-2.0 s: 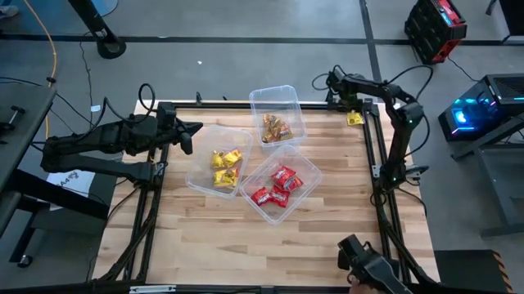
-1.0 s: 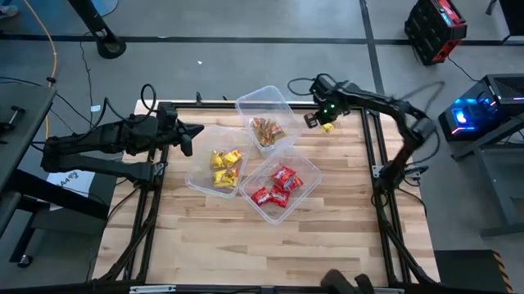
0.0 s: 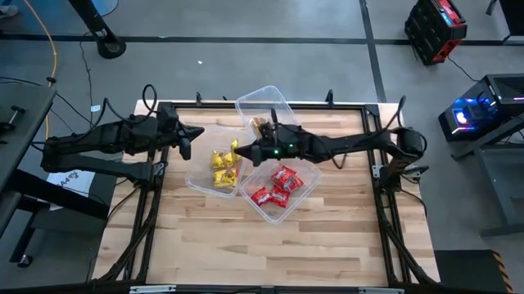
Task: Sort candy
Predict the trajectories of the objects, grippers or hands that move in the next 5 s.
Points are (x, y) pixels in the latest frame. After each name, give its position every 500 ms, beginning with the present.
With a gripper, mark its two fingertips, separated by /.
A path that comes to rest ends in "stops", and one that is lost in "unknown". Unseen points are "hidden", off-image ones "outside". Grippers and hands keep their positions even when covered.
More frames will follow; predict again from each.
yellow wrapped candy: (235, 147) (235, 152) (237, 155) (240, 156) (241, 157) (241, 157) (241, 157) (240, 157) (232, 158) (227, 159) (227, 159)
clear container of yellow candies: (219, 162) (220, 162) (224, 163) (228, 165) (229, 166) (229, 166) (229, 166) (228, 166) (223, 168) stops
clear container of red candies: (280, 185) (280, 185) (284, 185) (288, 186) (289, 187) (291, 188) (292, 189) (283, 189) (275, 186) (282, 182) (282, 181)
robot's left gripper: (204, 128)/(204, 128) (192, 141)/(192, 141) (189, 167)/(189, 167) (206, 182)/(206, 182) (204, 187)/(204, 187) (204, 184)/(204, 184) (204, 181)/(204, 181) (196, 202)/(196, 202) (189, 213)/(189, 213) stops
robot's right gripper: (235, 152)/(236, 151) (234, 143)/(237, 140) (261, 139)/(261, 136) (306, 161)/(306, 161) (335, 175)/(335, 175) (333, 178)/(333, 178) (332, 168)/(332, 168) (321, 186)/(321, 186) (297, 176)/(297, 176) (292, 132)/(292, 132) (290, 132)/(290, 132)

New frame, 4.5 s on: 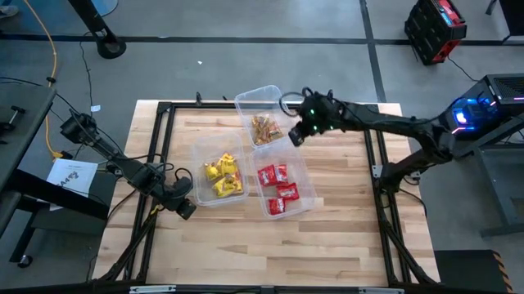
clear container of brown candies: (266, 119) (269, 119) (276, 120) (276, 120) (287, 120) (301, 122) (306, 123) (311, 127) (317, 134) (323, 141) (329, 152)
robot's right gripper: (292, 131)/(292, 131) (292, 132)/(292, 132) (321, 125)/(321, 125) (299, 121)/(299, 121) (319, 124)/(319, 124) (339, 132)/(339, 132) (338, 139)/(338, 139) (327, 140)/(327, 140) (338, 161)/(338, 161) (330, 161)/(330, 161) (338, 172)/(338, 172)

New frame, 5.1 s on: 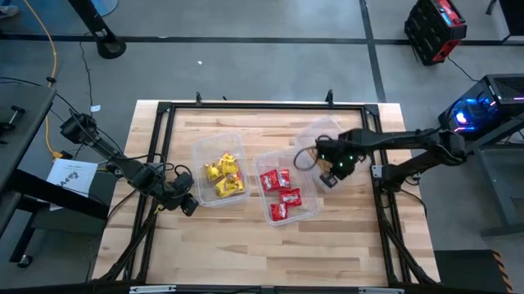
yellow wrapped candy: (228, 158) (228, 158) (228, 153) (226, 149) (222, 149) (225, 143) (225, 142) (224, 142) (218, 138) (210, 133) (210, 133)
clear container of yellow candies: (221, 169) (221, 169) (216, 161) (213, 156) (211, 156) (211, 151) (211, 151) (209, 151) (204, 146) (198, 140) (198, 140)
clear container of red candies: (287, 186) (279, 187) (260, 181) (256, 179) (257, 179) (258, 179) (258, 179) (256, 173) (251, 156) (246, 137) (246, 137)
clear container of brown candies: (330, 154) (332, 177) (317, 170) (317, 153) (318, 148) (319, 148) (318, 146) (317, 144) (315, 140) (312, 135) (312, 135)
robot's left gripper: (198, 205)/(198, 205) (198, 205)/(198, 205) (197, 206)/(197, 206) (198, 199)/(198, 199) (199, 202)/(199, 202) (196, 206)/(196, 206) (187, 223)/(187, 223) (190, 230)/(190, 230) (191, 229)/(191, 229) (195, 226)/(195, 226) (215, 177)/(215, 177)
robot's right gripper: (338, 178)/(338, 178) (310, 203)/(310, 203) (291, 189)/(291, 189) (289, 163)/(289, 163) (297, 147)/(297, 147) (290, 163)/(290, 163) (289, 206)/(289, 206) (277, 221)/(277, 221) (267, 186)/(267, 186) (265, 165)/(265, 165) (299, 137)/(299, 137)

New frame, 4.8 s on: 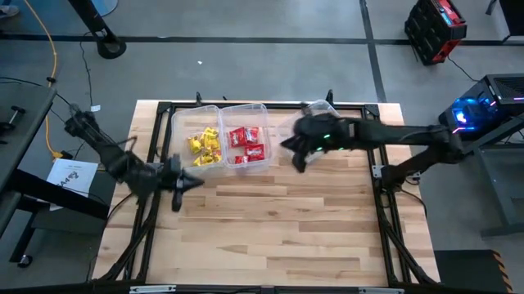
yellow wrapped candy: (210, 133) (210, 133) (210, 133) (210, 133) (210, 133) (210, 133) (209, 132) (205, 131) (204, 132) (201, 134) (199, 136)
clear container of yellow candies: (198, 140) (198, 140) (198, 140) (198, 140) (198, 140) (198, 139) (197, 139) (193, 138) (192, 138) (188, 141) (184, 143)
clear container of red candies: (246, 137) (246, 137) (246, 137) (246, 137) (246, 137) (246, 137) (245, 137) (242, 137) (241, 137) (237, 139) (233, 140)
clear container of brown candies: (312, 135) (312, 135) (312, 135) (312, 135) (311, 133) (303, 123) (295, 119) (288, 123) (288, 124) (285, 129) (283, 134)
robot's left gripper: (204, 185)/(204, 185) (219, 173)/(219, 173) (213, 170)/(213, 170) (213, 169)/(213, 169) (213, 169)/(213, 169) (213, 170)/(213, 170) (214, 170)/(214, 170) (214, 171)/(214, 171) (214, 174)/(214, 174) (210, 177)/(210, 177) (207, 181)/(207, 181)
robot's right gripper: (281, 146)/(281, 146) (319, 140)/(319, 140) (322, 146)/(322, 146) (330, 163)/(330, 163) (345, 142)/(345, 142) (330, 113)/(330, 113) (314, 100)/(314, 100) (303, 105)/(303, 105) (309, 122)/(309, 122) (311, 139)/(311, 139) (304, 149)/(304, 149)

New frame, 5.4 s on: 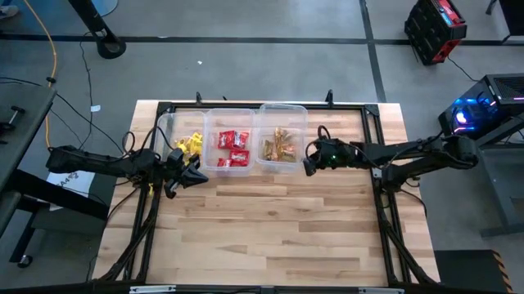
robot's left gripper: (208, 181)/(208, 181) (208, 181)/(208, 181) (208, 181)/(208, 181) (208, 181)/(208, 181) (197, 176)/(197, 176) stops
robot's right gripper: (301, 160)/(301, 160) (310, 156)/(310, 156) (317, 159)/(317, 159) (316, 173)/(316, 173) (323, 171)/(323, 171) (331, 162)/(331, 162) stops

